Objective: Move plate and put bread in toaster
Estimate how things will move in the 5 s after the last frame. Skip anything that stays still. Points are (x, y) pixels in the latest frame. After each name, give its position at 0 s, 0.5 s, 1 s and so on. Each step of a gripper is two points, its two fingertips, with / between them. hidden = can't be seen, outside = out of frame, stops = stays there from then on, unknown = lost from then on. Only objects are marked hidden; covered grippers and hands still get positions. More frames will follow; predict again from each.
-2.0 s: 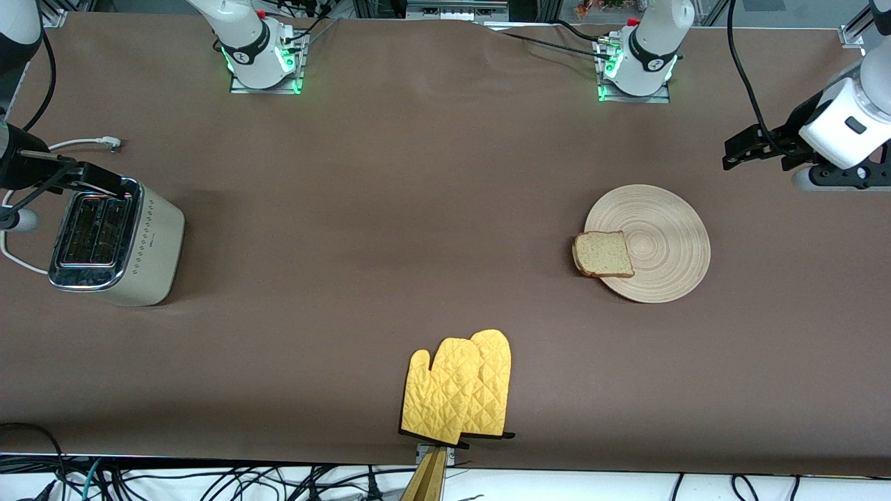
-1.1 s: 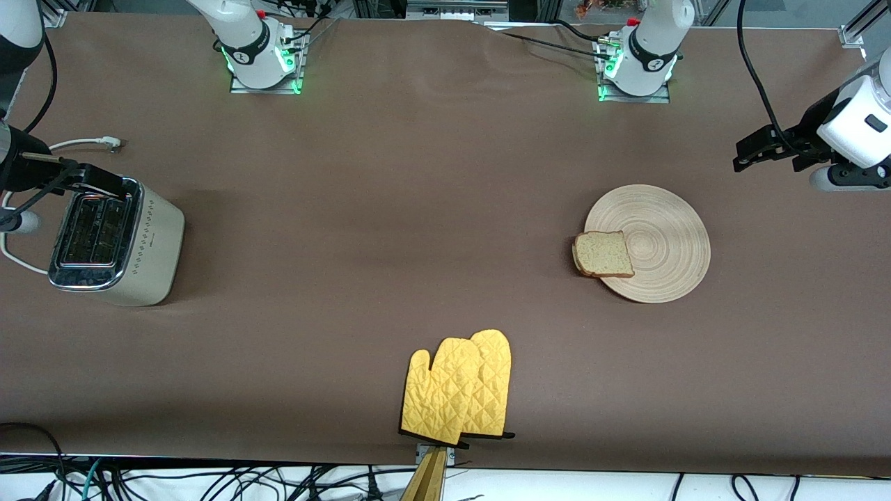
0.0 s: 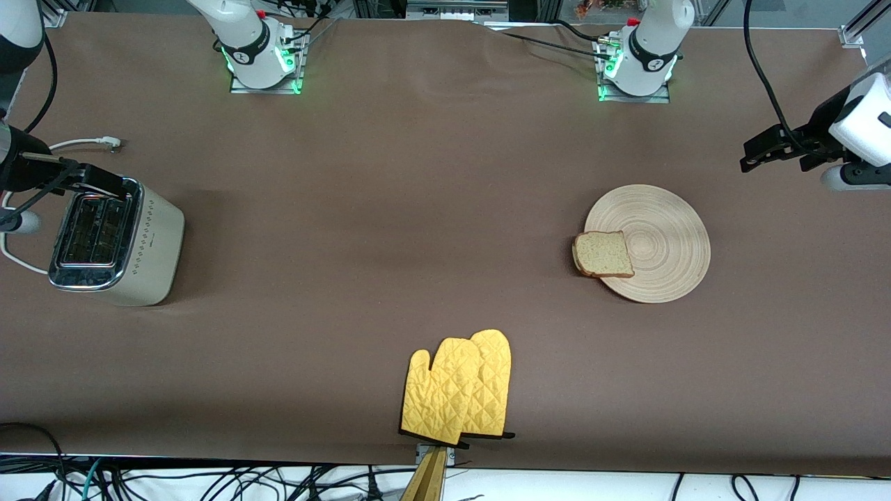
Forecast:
robot's left gripper: (745, 166)/(799, 164) (748, 166)/(803, 164) (748, 167)/(802, 165) (748, 167)/(802, 165) (748, 167)/(803, 165) (746, 169)/(800, 168) (749, 170)/(803, 168) (748, 168)/(802, 165) (755, 189)/(802, 184) (766, 208)/(801, 209) (735, 224)/(756, 230)
robot's right gripper: (66, 190)/(121, 195) (66, 190)/(122, 195) (66, 190)/(122, 195) (66, 190)/(122, 195) (67, 190)/(123, 195) (78, 194)/(132, 199) (86, 197)/(139, 201) (93, 201)/(145, 205) stops

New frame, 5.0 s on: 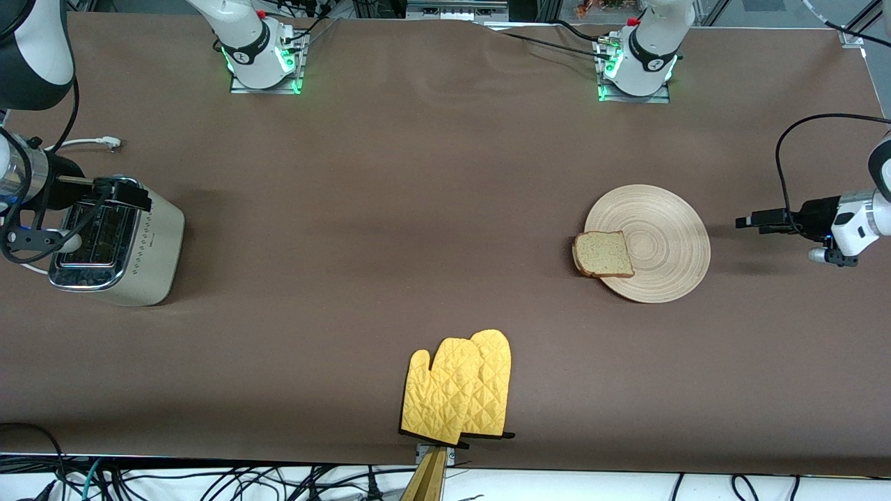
round wooden plate: (647, 244) (647, 244) (647, 244) (647, 244) (647, 244) (647, 244) (645, 244) (642, 246) (624, 250) (582, 249) (512, 244)
slice of bread: (603, 255) (603, 255) (603, 255) (603, 255) (603, 255) (603, 255) (601, 255) (596, 257) (574, 261) (531, 259) (459, 252)
robot's left gripper: (736, 224)/(758, 229) (708, 234)/(719, 243) (698, 243)/(709, 253) (693, 245)/(703, 255) (682, 247)/(689, 254) (679, 247)/(682, 251) (679, 248)/(681, 249) (677, 250)/(679, 252) (661, 253)/(662, 255) (626, 258)/(627, 260) (548, 255)/(548, 257)

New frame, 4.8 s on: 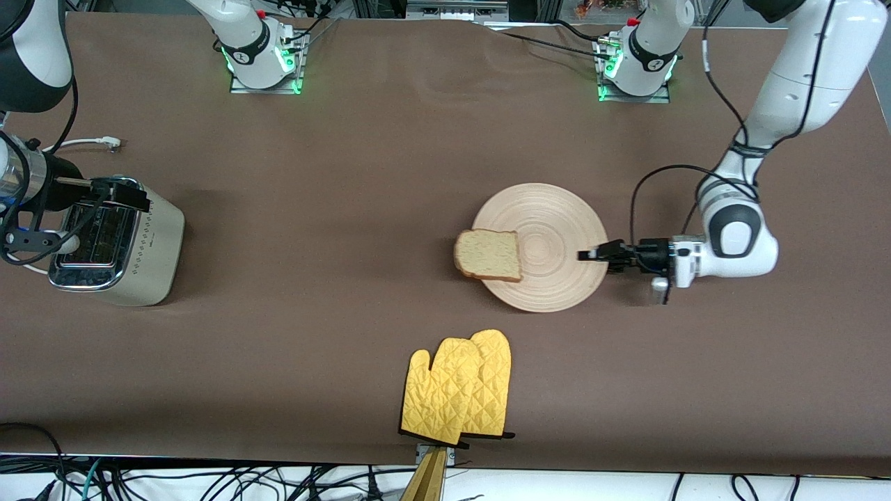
round wooden plate: (540, 246) (458, 240) (409, 252) (407, 256) stops
slice of bread: (487, 255) (407, 248) (359, 264) (361, 269) stops
robot's left gripper: (577, 256)/(578, 258) (495, 247)/(496, 249) (448, 255)/(450, 256) (445, 258)/(448, 259) (451, 264)/(461, 271) (541, 278)/(553, 288) (629, 265)/(648, 274) (666, 238)/(706, 245) (728, 189)/(781, 195) (764, 155)/(821, 153) (765, 154)/(822, 152)
robot's right gripper: (92, 201)/(144, 206) (92, 202)/(145, 207) (93, 203)/(145, 207) (95, 212)/(146, 216) (122, 226)/(169, 229) (176, 254)/(221, 253) (232, 277)/(271, 276) (285, 288)/(317, 288) (307, 289)/(335, 286) (315, 290)/(341, 286) (319, 290)/(344, 286)

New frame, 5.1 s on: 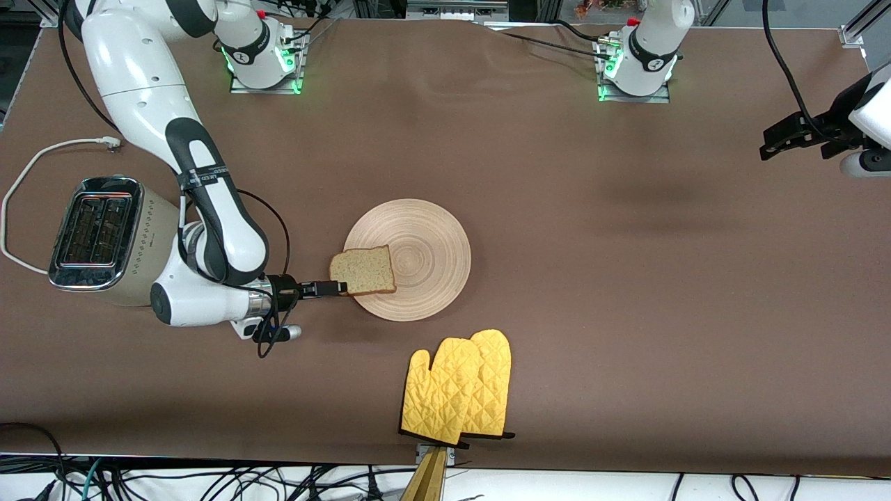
slice of bread: (362, 271) (362, 271) (365, 273) (361, 272) (336, 256) (254, 237) (175, 227) (97, 218) (66, 222) (68, 226) (79, 229)
robot's left gripper: (764, 154)/(820, 152) (761, 153)/(815, 153) (775, 155)/(830, 154) (782, 156)/(839, 153) (777, 167)/(833, 164) (782, 167)/(838, 164) stops
robot's right gripper: (321, 289)/(345, 286) (329, 288)/(345, 286) (341, 287)/(343, 287) (340, 288)/(342, 287) (319, 269)/(321, 268) (211, 245)/(214, 245) (106, 228)/(109, 228) (49, 223)/(53, 224) (25, 229)/(29, 230) (33, 234)/(37, 235) (46, 239)/(50, 239)

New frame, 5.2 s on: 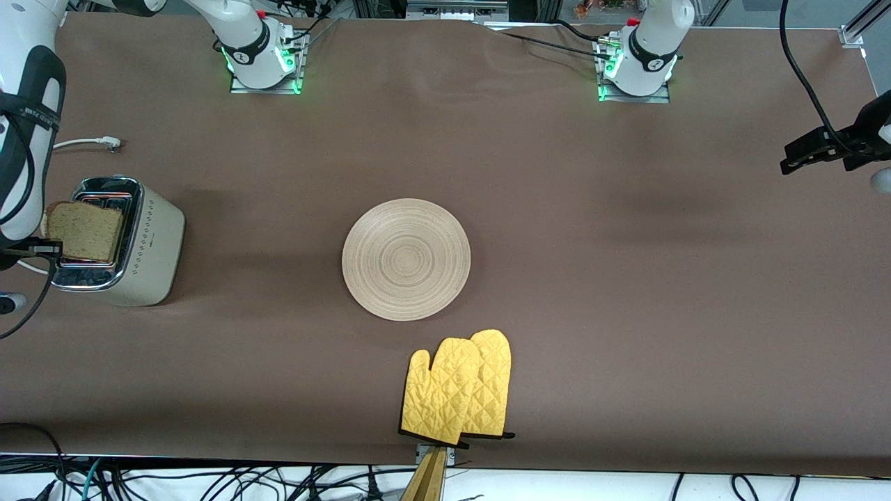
robot's right gripper: (54, 244)/(58, 244) (60, 252)/(63, 253) (46, 255)/(75, 257) (32, 255)/(84, 259) (24, 242)/(76, 244) (69, 243)/(119, 238) (83, 241)/(135, 230) (52, 237)/(107, 227) (44, 197)/(101, 188) (64, 185)/(119, 176) (72, 180)/(127, 173)

